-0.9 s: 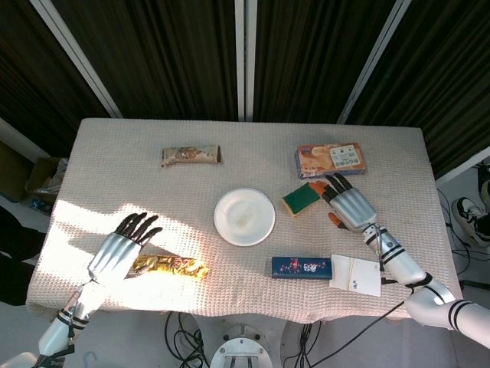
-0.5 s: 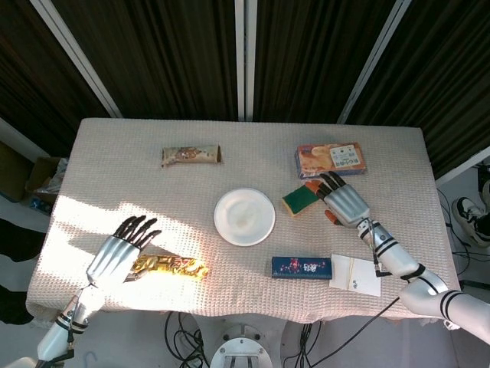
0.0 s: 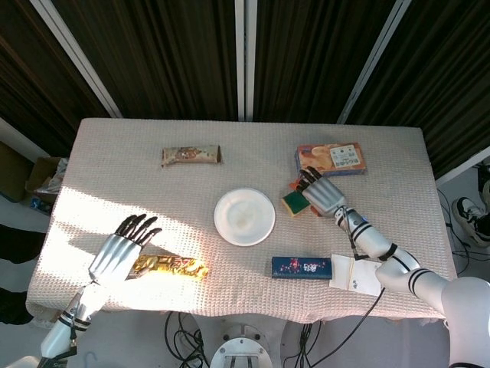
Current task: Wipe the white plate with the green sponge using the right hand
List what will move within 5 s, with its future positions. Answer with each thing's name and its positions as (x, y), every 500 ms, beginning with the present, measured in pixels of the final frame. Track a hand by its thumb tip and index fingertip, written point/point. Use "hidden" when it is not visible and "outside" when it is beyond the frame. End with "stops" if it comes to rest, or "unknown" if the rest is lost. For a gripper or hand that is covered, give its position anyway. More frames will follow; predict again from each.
green and yellow sponge: (300, 199) (299, 198) (292, 201) (253, 219) (246, 219) (254, 211) (256, 217) (255, 215) (243, 203) (250, 213) (248, 214)
white plate: (244, 217) (244, 217) (244, 217) (244, 217) (245, 217) (253, 212) (253, 211) (252, 210) (249, 205) (250, 213) (251, 216)
left robot hand: (148, 269)/(162, 228) (148, 269)/(162, 229) (146, 270)/(160, 230) (139, 271)/(153, 231) (137, 271)/(149, 232) stops
right robot hand: (311, 207)/(290, 185) (307, 206)/(290, 187) (298, 207)/(283, 192) (256, 225)/(240, 215) (249, 227)/(233, 218) (258, 219)/(243, 207) (260, 223)/(245, 214) (259, 220)/(243, 210) (248, 209)/(231, 198) (255, 218)/(239, 207) (254, 218)/(238, 207)

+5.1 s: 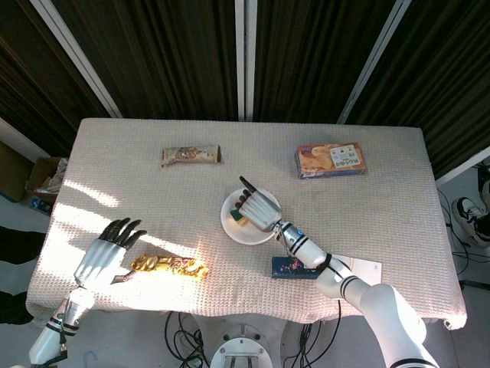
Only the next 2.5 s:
green and yellow sponge: (247, 213) (254, 226) (251, 221) (284, 202) (303, 198) (309, 199)
white plate: (250, 216) (255, 225) (252, 222) stops
left robot hand: (136, 271)/(147, 232) (137, 271)/(149, 232) (138, 270)/(149, 231) (137, 269)/(149, 229) (138, 268)/(149, 229) (116, 260)/(121, 217)
right robot hand: (253, 217)/(236, 205) (260, 229)/(244, 219) (256, 225)/(240, 213) (292, 207)/(275, 194) (308, 205)/(290, 179) (374, 213)/(365, 178)

